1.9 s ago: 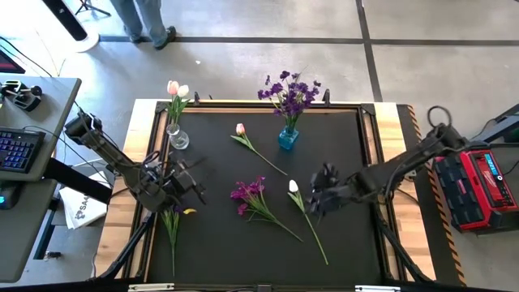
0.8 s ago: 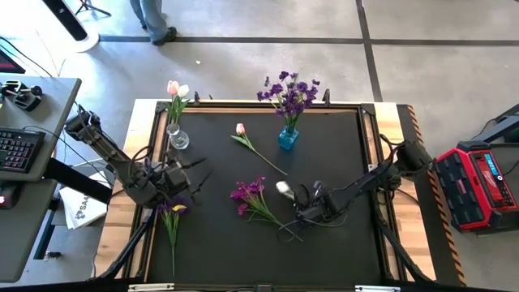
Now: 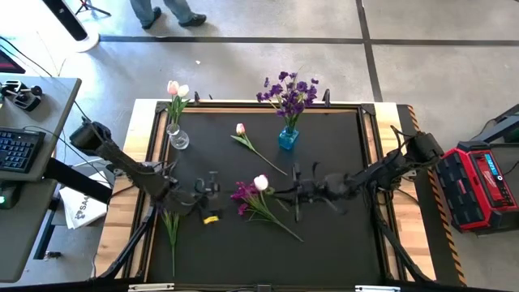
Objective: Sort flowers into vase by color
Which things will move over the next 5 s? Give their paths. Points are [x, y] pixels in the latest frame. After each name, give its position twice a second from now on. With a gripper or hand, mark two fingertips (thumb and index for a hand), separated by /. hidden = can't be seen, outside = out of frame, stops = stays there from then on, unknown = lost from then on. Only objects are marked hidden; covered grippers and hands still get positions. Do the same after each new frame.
white tulip: [276, 196] [280, 193] [279, 194] [278, 195] [243, 170] [200, 139] [156, 107] [151, 102] [154, 111] [154, 111] [164, 110]
left gripper: [217, 178]/[219, 197] [252, 180]/[251, 203] [259, 182]/[258, 201] [266, 184]/[265, 200] [239, 167]/[238, 178] [203, 144]/[204, 152] [167, 121]/[169, 125] [161, 118]/[163, 122] [162, 121]/[164, 124] [161, 120]/[164, 123] [168, 121]/[170, 124]

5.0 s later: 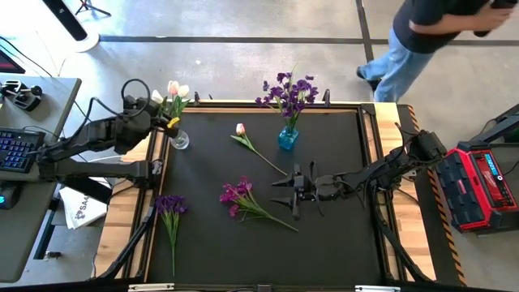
magenta flower bunch: [251, 204] [251, 204] [251, 204] [251, 204] [251, 204] [251, 204] [251, 204] [260, 200] [273, 198] [283, 197] [287, 198]
left gripper: [168, 121]/[170, 124] [166, 119]/[169, 122] [170, 119]/[173, 122] [171, 117]/[175, 121] [168, 110]/[175, 126] [180, 119]/[188, 139] [197, 134]/[204, 153] [211, 157]/[207, 180] [214, 170]/[212, 191] [215, 176]/[223, 194] [216, 179]/[230, 196]
right gripper: [270, 184]/[270, 200] [270, 184]/[270, 200] [270, 184]/[270, 200] [272, 185]/[271, 200] [278, 186]/[277, 204] [277, 195]/[275, 209] [273, 206]/[270, 215] [278, 205]/[276, 210] [287, 203]/[286, 206] [294, 204]/[293, 208] [297, 205]/[296, 208]
passerby's hand: [504, 8]/[513, 11] [513, 16]/[517, 20] outside outside outside outside outside outside outside outside outside

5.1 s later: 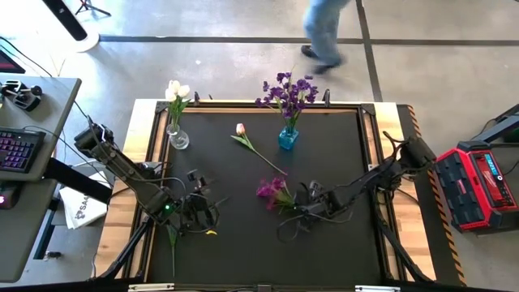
magenta flower bunch: [285, 198] [285, 174] [285, 148] [285, 122] [284, 106] [281, 106] stops
left gripper: [216, 179]/[230, 196] [216, 179]/[230, 195] [216, 179]/[230, 195] [217, 179]/[230, 195] [218, 179]/[231, 196] [220, 180]/[232, 196] [220, 180]/[232, 196] [221, 180]/[233, 196] [234, 176]/[237, 194] [236, 171]/[240, 189] [236, 170]/[241, 188]
right gripper: [297, 205]/[295, 208] [290, 180]/[289, 183] [287, 157]/[286, 160] [287, 136]/[286, 139] [288, 124]/[286, 127] [289, 126]/[286, 129] [287, 129]/[281, 138] [293, 148]/[289, 160] [284, 153]/[281, 163] [287, 134]/[279, 146] [288, 130]/[280, 141]

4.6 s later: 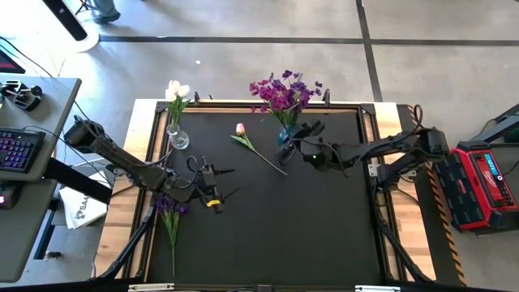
pink tulip: [253, 148] [253, 148] [253, 148] [253, 148] [253, 148] [253, 148] [247, 152] [233, 167] [225, 173] [227, 172] [235, 166]
left gripper: [236, 170]/[241, 187] [236, 170]/[241, 188] [236, 170]/[241, 188] [233, 172]/[238, 190] [225, 177]/[230, 194] [221, 168]/[229, 182] [216, 167]/[224, 178] [214, 169]/[223, 180] [209, 175]/[216, 186] [211, 176]/[218, 185] [224, 162]/[222, 171]
right gripper: [288, 130]/[280, 141] [288, 130]/[280, 141] [288, 131]/[280, 142] [287, 143]/[281, 156] [286, 173]/[283, 191] [278, 165]/[273, 172] [273, 171]/[271, 175] [264, 185]/[262, 189] [254, 190]/[251, 198] [267, 187]/[263, 201] [271, 188]/[268, 192]

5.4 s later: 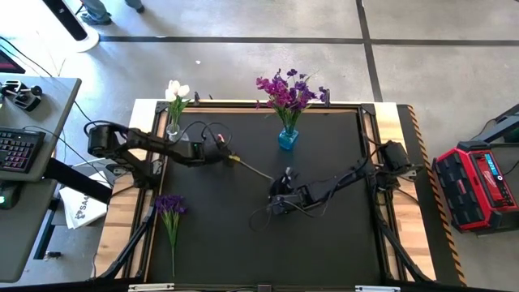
pink tulip: [238, 160] [238, 159] [232, 165] [230, 165] [229, 164] [227, 163] [224, 149] [203, 130] [188, 118] [176, 112] [169, 109]
left gripper: [232, 154]/[227, 161] [230, 157]/[229, 160] [228, 160]/[226, 162] [228, 161]/[225, 163] [227, 161]/[225, 163] [226, 160]/[223, 162] [223, 149]/[221, 151] [196, 131]/[197, 133] [180, 122]/[183, 125] [171, 119]/[175, 122] [167, 118]/[171, 120]
right gripper: [274, 179]/[272, 182] [265, 165]/[259, 174] [253, 180]/[251, 192] [257, 183]/[254, 197] [264, 182]/[260, 200] [270, 184]/[265, 205] [267, 186]/[266, 214] [261, 190]/[264, 215] [257, 194]/[263, 215] stops

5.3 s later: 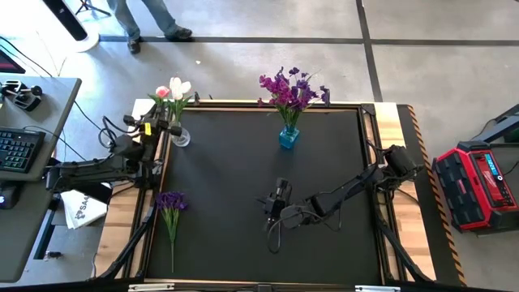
purple flower bunch: [171, 221] [171, 221] [171, 221] [171, 221] [171, 221] [172, 221] [174, 220] [190, 214] [226, 196] [248, 184] [255, 181]
left gripper: [166, 118]/[170, 119] [165, 115]/[178, 122] [184, 130]/[200, 141] [214, 179]/[220, 195] [190, 218]/[199, 226] [170, 230]/[182, 231] [173, 231]/[179, 231] [186, 225]/[189, 226] [220, 204]/[223, 207] [244, 190]/[245, 194] [251, 188]/[252, 191]
right gripper: [257, 198]/[263, 213] [258, 198]/[263, 213] [266, 194]/[268, 208] [275, 196]/[276, 207] [276, 200]/[278, 210] [275, 200]/[278, 210] [274, 198]/[277, 210] [278, 200]/[280, 215] [272, 199]/[272, 216] [262, 193]/[259, 209] [257, 187]/[249, 203]
passerby's hand: outside outside outside outside outside outside outside outside [358, 28]/[351, 37] [397, 17]/[395, 22] [449, 1]/[454, 2]

